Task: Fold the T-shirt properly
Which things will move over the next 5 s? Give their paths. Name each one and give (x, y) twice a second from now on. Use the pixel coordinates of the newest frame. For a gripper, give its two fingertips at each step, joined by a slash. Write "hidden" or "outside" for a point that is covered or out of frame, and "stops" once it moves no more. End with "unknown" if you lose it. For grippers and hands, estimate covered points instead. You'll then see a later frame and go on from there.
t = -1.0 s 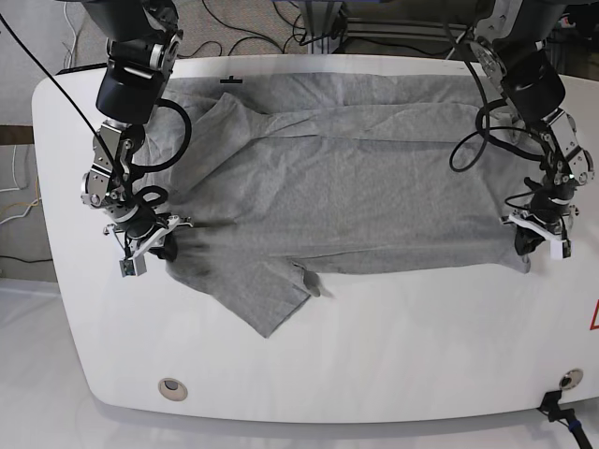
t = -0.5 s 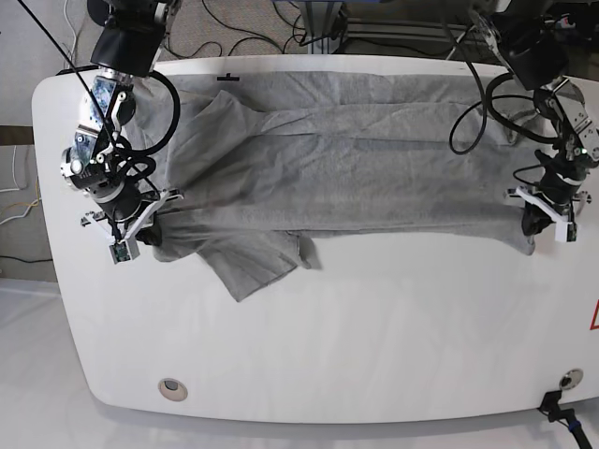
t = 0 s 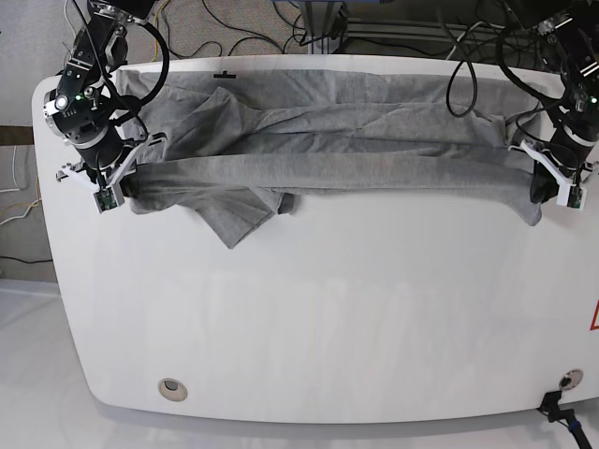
grey T-shirt: (324, 136) (320, 119) (319, 116) (319, 115) (319, 115) (319, 115) (319, 115) (320, 114) (321, 113) stops
robot's left gripper: (535, 201)/(534, 201) (544, 164)/(543, 163) (548, 142)/(534, 139) (567, 174)/(552, 171) (511, 168)/(496, 163) (511, 161)/(496, 157) (511, 162)/(496, 157) (513, 159)/(497, 154) (519, 153)/(503, 148) (518, 154)/(503, 148) (517, 146)/(501, 141)
robot's right gripper: (129, 197)/(127, 198) (130, 131)/(128, 132) (138, 121)/(126, 125) (128, 153)/(98, 161) (175, 166)/(146, 174) (194, 183)/(168, 187) (231, 184)/(206, 190) (253, 174)/(233, 182) (237, 178)/(235, 178) (236, 150)/(235, 151) (230, 109)/(229, 110)

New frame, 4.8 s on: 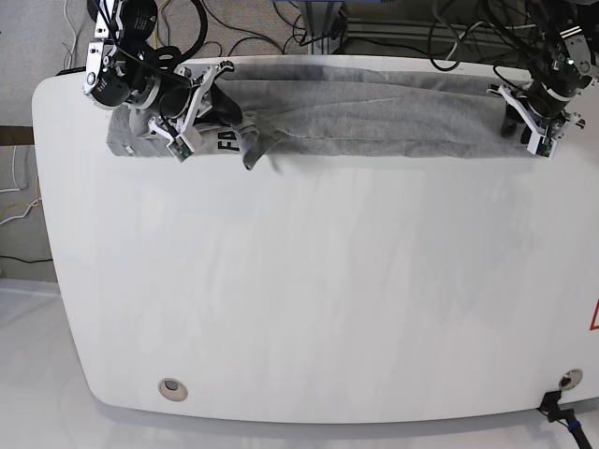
grey T-shirt: (324, 111) (325, 111) (325, 110) (325, 110) (325, 110) (325, 110) (325, 113) (325, 120) (326, 145) (326, 176) (326, 182)
robot's left gripper: (517, 145)/(502, 140) (517, 146)/(501, 141) (517, 146)/(502, 141) (520, 148)/(505, 143) (508, 158)/(508, 158) (473, 141)/(472, 141) (450, 138)/(450, 138) (443, 140)/(443, 140) (450, 162)/(450, 162) (457, 193)/(456, 193) (456, 196)/(456, 196)
robot's right gripper: (234, 119)/(233, 120) (228, 103)/(226, 104) (221, 102)/(187, 128) (199, 142)/(162, 165) (189, 132)/(189, 132) (190, 118)/(190, 118) (201, 118)/(200, 118) (207, 123)/(207, 123) (207, 158)/(207, 158) (199, 190)/(199, 190) (199, 191)/(199, 191)

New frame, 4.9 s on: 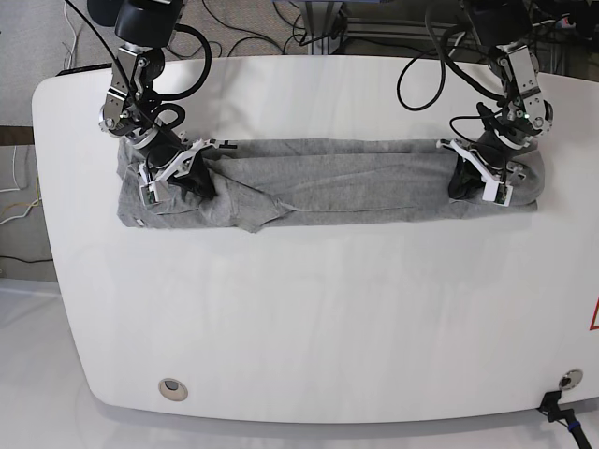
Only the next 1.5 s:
robot's left gripper: (456, 195)/(456, 195) (464, 198)/(464, 198) (477, 209)/(477, 209) unknown
robot's right gripper: (199, 191)/(199, 191) (181, 192)/(181, 192) (176, 197)/(176, 197) unknown

